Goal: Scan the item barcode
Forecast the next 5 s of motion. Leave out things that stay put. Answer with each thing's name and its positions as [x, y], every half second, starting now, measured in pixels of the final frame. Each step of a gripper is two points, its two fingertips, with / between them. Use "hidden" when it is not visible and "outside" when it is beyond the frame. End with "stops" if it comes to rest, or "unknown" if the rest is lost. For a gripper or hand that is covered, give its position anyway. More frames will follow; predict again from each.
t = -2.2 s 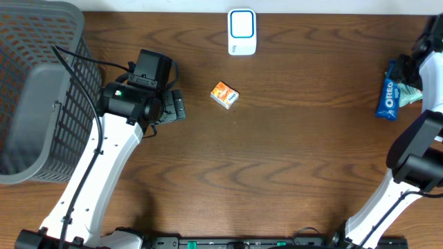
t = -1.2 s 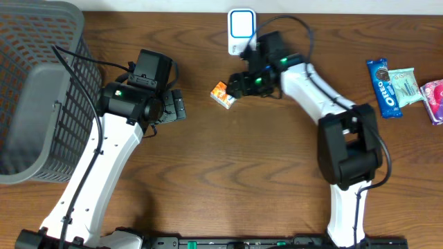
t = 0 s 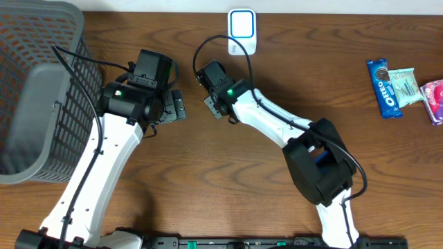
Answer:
small orange tissue pack: hidden hidden [244, 91] [257, 111] [261, 111] [259, 110] [262, 37] hidden hidden [398, 89] [399, 91]
right gripper: [216, 109]/[235, 84] [218, 105]/[233, 87] [244, 95]/[246, 89] [261, 109]/[261, 105] [267, 102]/[265, 97] [261, 111]/[259, 106] [262, 44]/[265, 33] [239, 34]/[248, 24] [313, 38]/[323, 29] [390, 86]/[405, 82] [377, 77]/[410, 81]

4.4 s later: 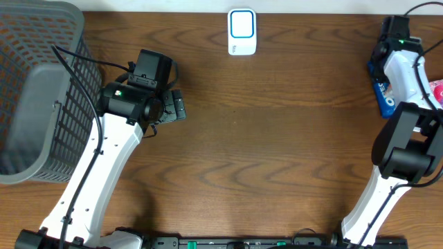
right gripper: [392, 87]/[404, 82] [379, 79]/[411, 80] [353, 96]/[394, 107] [325, 133]/[374, 140] [317, 138]/[364, 141] [304, 147]/[345, 142] [298, 150]/[337, 141] [311, 144]/[351, 139] [317, 142]/[358, 138] stops

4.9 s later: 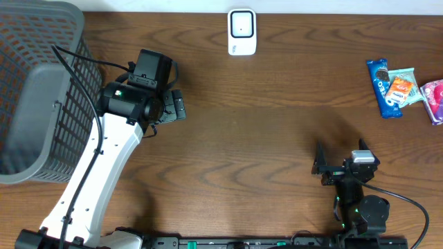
left gripper: [177, 109]/[129, 116] [177, 109]/[129, 116] [177, 112]/[129, 119] [173, 141]/[130, 145] [165, 143]/[126, 144] [156, 141]/[118, 142] [150, 139]/[111, 140] stops

